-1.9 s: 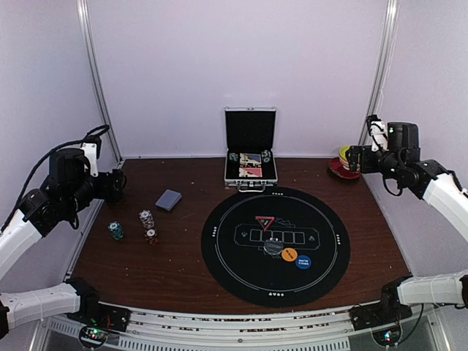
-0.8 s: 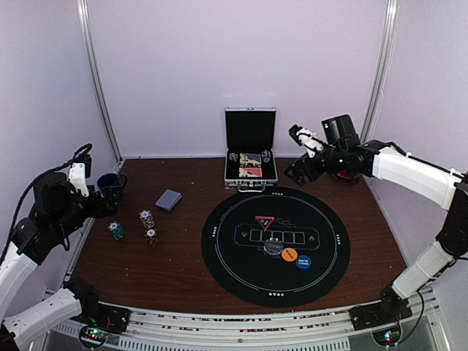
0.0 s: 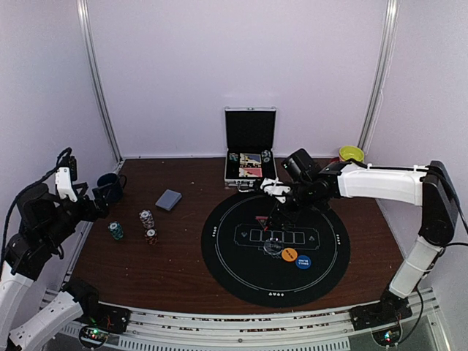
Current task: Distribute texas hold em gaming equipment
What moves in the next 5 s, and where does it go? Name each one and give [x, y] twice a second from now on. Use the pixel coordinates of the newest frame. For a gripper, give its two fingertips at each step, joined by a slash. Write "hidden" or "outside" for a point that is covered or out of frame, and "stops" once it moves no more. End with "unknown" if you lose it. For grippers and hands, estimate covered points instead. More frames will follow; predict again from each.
clear round dealer button: [273, 246] [273, 246] [273, 246] [273, 246] [273, 247] [274, 250] [276, 266] [277, 282] [277, 287] [276, 290] [276, 291]
right gripper: [282, 231]/[267, 225] [285, 252]/[268, 248] [287, 257]/[268, 252] [286, 259]/[268, 254] [285, 257]/[269, 254] [283, 258]/[270, 255] [286, 273]/[272, 270] [288, 287]/[273, 284] [297, 284]/[281, 280] [311, 273]/[293, 269] [318, 271]/[301, 267]

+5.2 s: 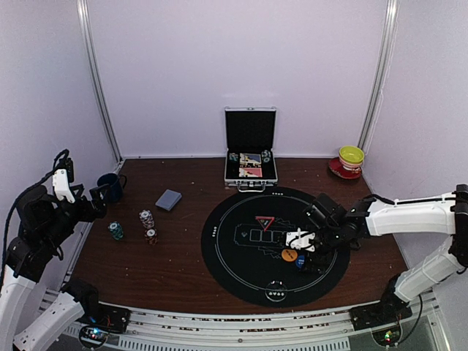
blue small blind button: [303, 262] [303, 262] [303, 262] [303, 262] [274, 249] [244, 236] [219, 224] hidden hidden [216, 232] [216, 232]
right gripper: [319, 273]/[303, 268] [318, 271]/[303, 268] [317, 270]/[302, 268] [315, 268]/[302, 266] [284, 255]/[273, 253] [254, 241]/[242, 239] [228, 231]/[217, 228] [225, 237]/[213, 233] [234, 241]/[218, 235] [280, 241]/[262, 235] [300, 264]/[283, 260]

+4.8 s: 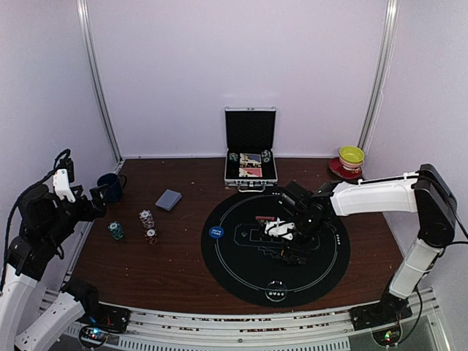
orange big blind button: [290, 254] [290, 254] [290, 252] [319, 243] [339, 240] [343, 241] stops
right gripper: [300, 264]/[283, 260] [301, 263]/[284, 260] [300, 257]/[287, 255] [327, 248]/[316, 243] [346, 245]/[336, 239] [349, 244]/[336, 236] [319, 221]/[304, 212] [274, 229]/[261, 219] [267, 233]/[255, 221] [282, 220]/[271, 208] [287, 213]/[276, 200]

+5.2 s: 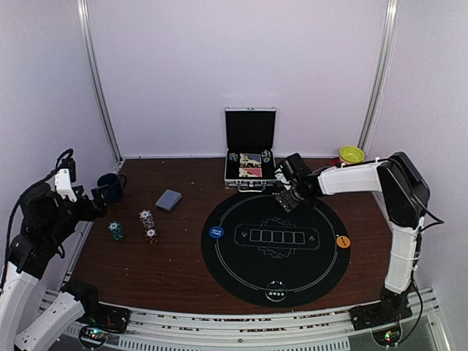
left gripper: [106, 214]/[108, 186] [118, 202]/[120, 186] [128, 201]/[131, 187] [136, 208]/[140, 196] [143, 211]/[148, 201] [146, 215]/[152, 206] [145, 216]/[151, 209] [145, 216]/[150, 211] [150, 215]/[155, 210] [160, 212]/[166, 206] [172, 211]/[178, 204]
right gripper: [287, 211]/[276, 198] [275, 199]/[264, 186] [269, 205]/[257, 191] [263, 213]/[250, 197] [262, 217]/[248, 201] [262, 217]/[248, 201] [262, 217]/[248, 201] [262, 217]/[248, 201] [262, 216]/[249, 199] [264, 212]/[250, 196] [265, 209]/[252, 192]

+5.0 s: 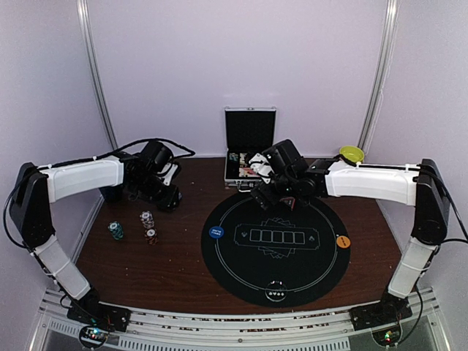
left gripper: [170, 210]/[177, 203] [190, 225]/[197, 219] [210, 240]/[218, 234] [209, 245]/[218, 239] [213, 245]/[224, 238] [222, 240]/[232, 234] [219, 238]/[228, 233] [216, 232]/[225, 227] [206, 221]/[215, 215] [161, 219]/[170, 213] [152, 219]/[159, 211]
right gripper: [265, 209]/[252, 192] [270, 201]/[257, 184] [275, 193]/[263, 176] stops

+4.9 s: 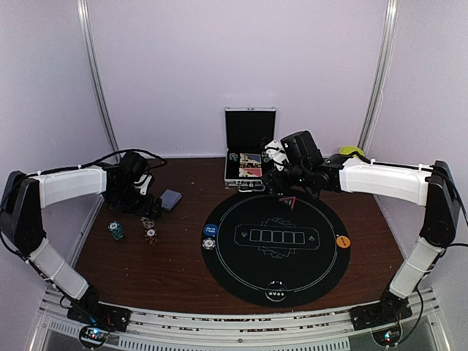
left gripper: [152, 219]/[159, 211] [148, 220]/[156, 212] [147, 221]/[154, 215] [145, 220]/[152, 214] [145, 218]/[151, 212] [143, 210]/[149, 205] [200, 218]/[207, 210] [267, 262]/[277, 256] [286, 283]/[296, 277] [287, 302]/[299, 296] [287, 307]/[300, 301]
right gripper: [275, 195]/[263, 178] [275, 195]/[263, 178] [275, 195]/[263, 178] [275, 195]/[263, 178] [275, 195]/[263, 178] [275, 195]/[263, 178] [295, 180]/[287, 162] [309, 172]/[303, 153] stops

